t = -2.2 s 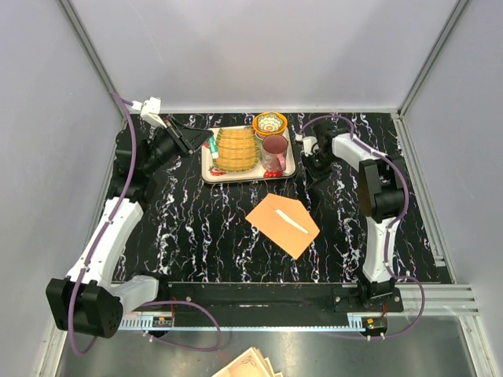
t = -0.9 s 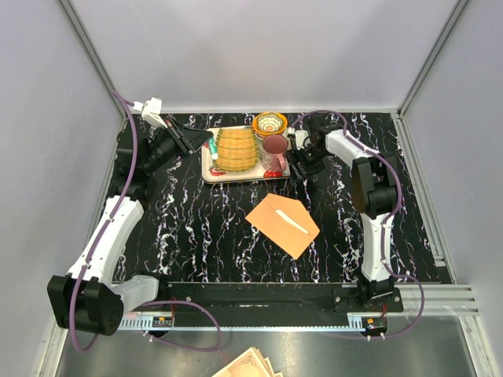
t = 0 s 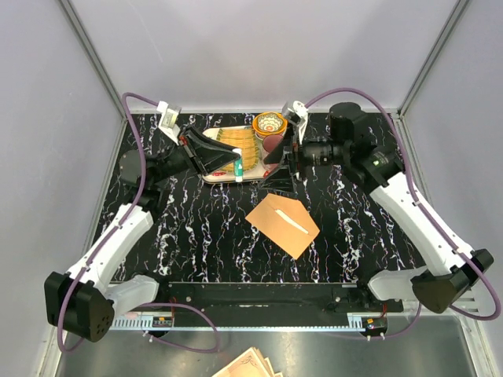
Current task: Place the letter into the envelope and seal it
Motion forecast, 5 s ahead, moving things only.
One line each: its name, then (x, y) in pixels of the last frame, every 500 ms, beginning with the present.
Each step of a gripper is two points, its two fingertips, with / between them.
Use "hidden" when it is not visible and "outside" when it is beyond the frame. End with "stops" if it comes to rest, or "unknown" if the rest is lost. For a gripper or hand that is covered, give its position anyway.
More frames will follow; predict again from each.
green and white glue stick: (238, 166) (239, 166) (239, 174) (239, 194) (238, 205) (237, 186) (240, 160) (244, 166) (246, 193) (245, 199) (244, 181)
robot's left gripper: (239, 151)/(239, 153) (241, 152)/(241, 154) (238, 152)/(237, 158) (242, 177)/(233, 196) (243, 191)/(239, 199) (242, 178)/(241, 183) (239, 140)/(242, 142) (217, 140)/(226, 166) (243, 180)/(237, 202) (246, 184)/(240, 203) (244, 178)/(244, 180)
robot's right gripper: (259, 183)/(264, 161) (235, 180)/(237, 162) (227, 173)/(227, 171) (230, 210)/(228, 206) (230, 215)/(228, 211) (229, 200)/(229, 196) (233, 160)/(236, 155) (239, 183)/(240, 178) (239, 205)/(237, 200) (238, 209)/(236, 204) (235, 198)/(235, 193)

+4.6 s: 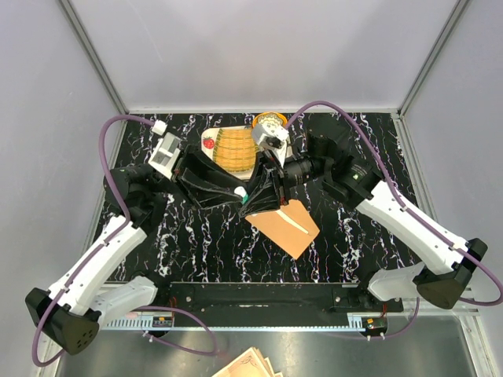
green and white glue stick: (245, 200) (243, 173) (244, 141) (249, 147) (247, 151) (245, 151) (248, 169) (249, 180) (244, 164) (243, 161) (249, 185)
robot's left gripper: (246, 187)/(243, 197) (242, 162)/(242, 163) (238, 135)/(239, 135) (225, 142)/(232, 147) (233, 140)/(242, 143) (242, 142)/(242, 142) (247, 156)/(247, 157) (245, 158)/(240, 172) (240, 146)/(247, 153) (243, 150)/(246, 152) (255, 179)/(253, 184)
robot's right gripper: (238, 210)/(236, 205) (235, 181)/(236, 176) (239, 148)/(243, 143) (244, 160)/(247, 155) (240, 159)/(244, 155) (239, 159)/(242, 155) (239, 178)/(239, 174) (238, 186)/(237, 182) (236, 169)/(239, 164) (234, 168)/(237, 163) (241, 199)/(239, 194)

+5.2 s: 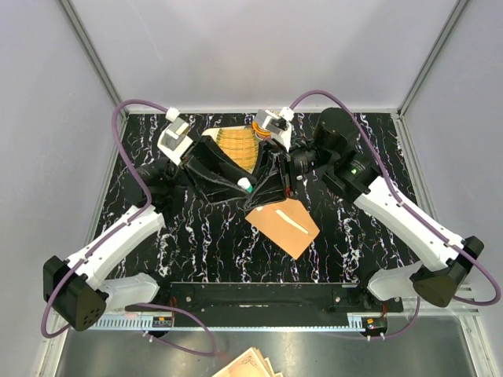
green and white glue stick: (251, 192) (245, 156) hidden (249, 176) (248, 175) (249, 174) (250, 173) (251, 169) (251, 160) (246, 164) hidden
robot's left gripper: (256, 182)/(250, 193) (236, 148)/(242, 160) (243, 147)/(244, 148) (251, 159)/(251, 161) (247, 156)/(240, 171) (238, 145)/(248, 154) (245, 148)/(246, 149) (254, 174)/(252, 179) (238, 153)/(237, 170) (241, 148)/(250, 152) (243, 148)/(252, 150)
robot's right gripper: (242, 203)/(239, 199) (237, 165)/(239, 161) (235, 164)/(238, 160) (237, 179)/(237, 175) (238, 183)/(238, 179) (242, 164)/(245, 160) (238, 165)/(242, 160) (243, 193)/(241, 189) (241, 175)/(241, 170) (239, 172)/(242, 167) (242, 167)/(245, 162)

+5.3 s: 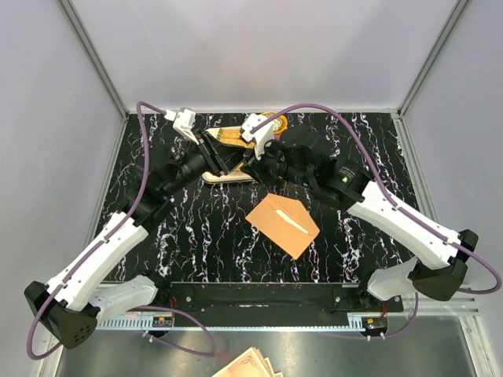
green and white glue stick: hidden (248, 169) (254, 180) (257, 149) (254, 157) (252, 168) (260, 171) (262, 153) (260, 169) (258, 175) (257, 177)
robot's left gripper: (246, 148)/(251, 149) (249, 154)/(250, 156) (259, 166)/(248, 190) (239, 142)/(248, 149) (249, 143)/(250, 143) (256, 150)/(256, 153) (265, 167)/(256, 190) (237, 136)/(243, 151) (256, 160)/(256, 171) (258, 169)/(258, 172) (255, 170)/(255, 174)
robot's right gripper: (243, 166)/(246, 161) (240, 175)/(242, 171) (245, 190)/(242, 186) (250, 158)/(253, 153) (242, 162)/(246, 157) (243, 172)/(244, 168) (251, 189)/(247, 186) (255, 157)/(257, 152) (252, 177)/(253, 171) (251, 182)/(253, 176) (252, 187)/(255, 176)

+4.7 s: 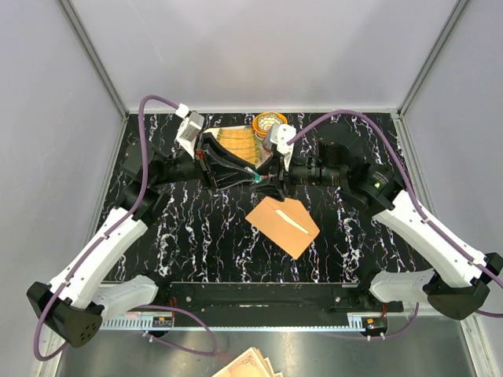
green and white glue stick: (257, 177) (256, 177) (257, 191) (256, 193) (256, 195) (256, 197) (256, 197) (254, 198) (249, 204) (258, 216) (260, 211)
robot's left gripper: (255, 170)/(255, 174) (255, 170)/(255, 179) (247, 179)/(245, 198) (254, 185)/(252, 205) (258, 194)/(258, 201) (260, 195)/(259, 202) (261, 194)/(260, 204) (259, 195)/(259, 200) (246, 203)/(247, 206) (256, 213)/(257, 217) (258, 208)/(260, 211)
robot's right gripper: (251, 187)/(254, 172) (253, 188)/(254, 182) (256, 201)/(256, 194) (254, 203)/(254, 197) (254, 207)/(254, 200) (256, 208)/(255, 202) (255, 208)/(255, 202) (255, 212)/(259, 182) (290, 195)/(302, 182) (301, 207)/(310, 198) (297, 209)/(297, 208)

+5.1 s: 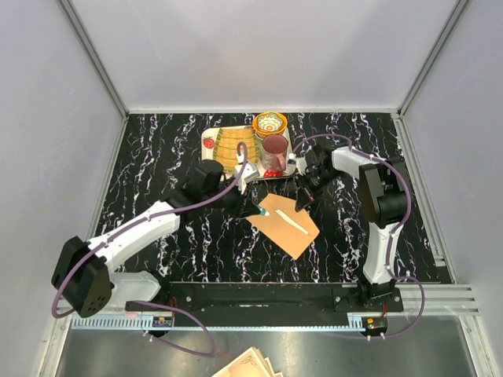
green and white glue stick: (260, 210) (269, 223) (282, 218) (281, 218) (281, 216) (281, 214) (282, 213) (284, 217) (279, 215) hidden hidden
robot's left gripper: (259, 208)/(261, 211) (268, 220)/(269, 224) (282, 216)/(283, 220) (280, 218)/(282, 221) (275, 210)/(277, 214) (280, 216)/(281, 219) (278, 208)/(280, 212) (282, 218)/(283, 222) (274, 211)/(276, 215) (278, 213)/(280, 217) (281, 216)/(283, 220)

